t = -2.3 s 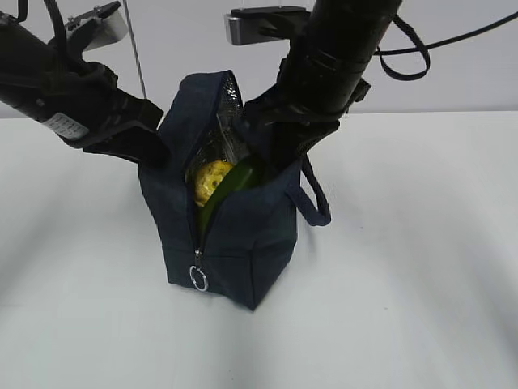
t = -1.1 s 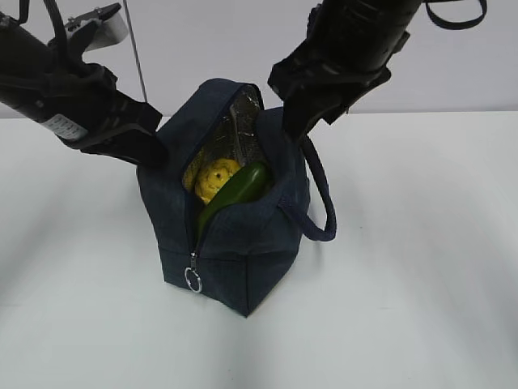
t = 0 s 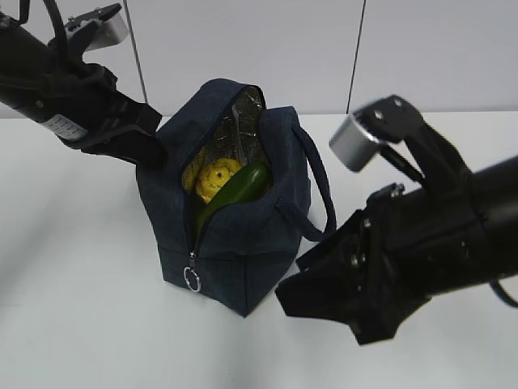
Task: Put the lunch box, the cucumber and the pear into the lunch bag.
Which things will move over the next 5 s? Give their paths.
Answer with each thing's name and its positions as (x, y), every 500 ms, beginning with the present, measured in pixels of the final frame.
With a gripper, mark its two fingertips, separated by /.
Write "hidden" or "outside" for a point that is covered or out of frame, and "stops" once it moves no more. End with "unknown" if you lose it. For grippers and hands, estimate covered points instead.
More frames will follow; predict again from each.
robot's right gripper: (284, 299)/(303, 272) (244, 309)/(256, 283) (246, 257)/(257, 240) (191, 313)/(203, 293) (235, 282)/(249, 270) (216, 302)/(230, 288) (288, 247)/(292, 244) (253, 214)/(256, 212) (227, 280)/(229, 277) (184, 355)/(193, 340) (186, 330)/(203, 304)

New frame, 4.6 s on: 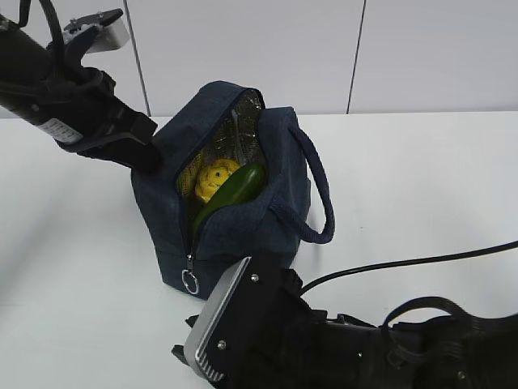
robot's right gripper: (180, 360)/(193, 335) (187, 322)/(204, 298) (186, 312)/(205, 290) (189, 310)/(207, 290) (186, 314)/(202, 298) (186, 303)/(198, 291) (192, 295)/(192, 295) (197, 286)/(197, 286) (199, 278)/(199, 278) (205, 267)/(205, 267) (177, 231)/(177, 231)

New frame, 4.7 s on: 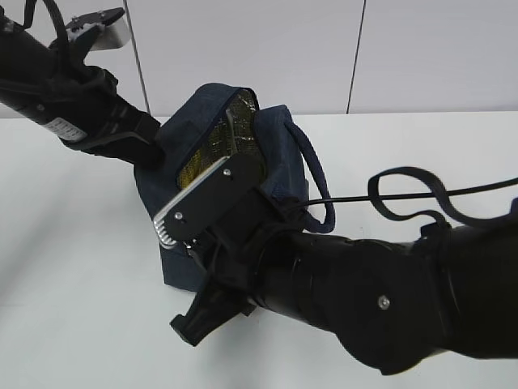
robot's left gripper: (161, 161)/(163, 161) (161, 163)/(162, 164) (161, 166)/(162, 166) (161, 166)/(162, 166) (165, 163)/(166, 163) (163, 160)/(164, 160) (157, 162)/(171, 163) (136, 158)/(159, 162) (139, 169)/(155, 172) (153, 182)/(167, 184) (162, 187)/(163, 187)
robot's right gripper: (199, 260)/(199, 260) (177, 228)/(177, 228) (166, 201)/(166, 201) (171, 185)/(171, 185) (177, 164)/(177, 164) (181, 163)/(181, 163) (172, 177)/(172, 177) (172, 175)/(172, 175) (172, 175)/(172, 175) (172, 175)/(172, 175) (175, 169)/(175, 169)

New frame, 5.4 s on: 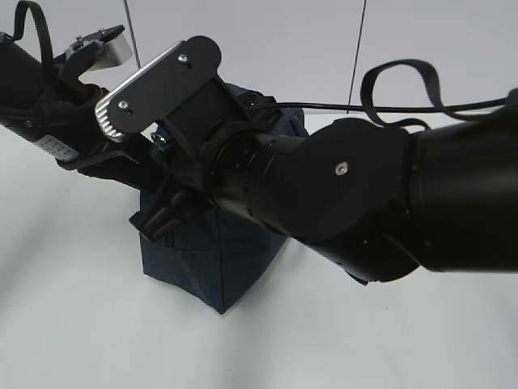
robot's right gripper: (169, 155)/(169, 155) (182, 149)/(182, 149) (202, 138)/(202, 138) (219, 120)/(219, 120) (223, 84)/(223, 84) (253, 74)/(253, 74) (261, 69)/(261, 69) (270, 83)/(270, 83) (283, 112)/(283, 112) (279, 133)/(279, 133) (277, 139)/(277, 139)

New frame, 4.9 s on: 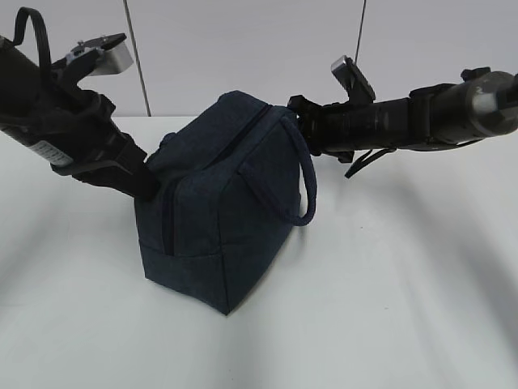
robot's left gripper: (158, 193)/(158, 193) (156, 194)/(156, 194) (156, 194)/(156, 194) (146, 194)/(165, 197) (101, 143)/(126, 145) (48, 119)/(77, 121) outside/(13, 89) outside outside stops
robot's right gripper: (278, 139)/(278, 139) (275, 110)/(289, 121) (283, 66)/(304, 84) (290, 26)/(316, 37) (306, 84)/(333, 87) (358, 120)/(395, 106) (456, 152)/(503, 133) outside outside stops

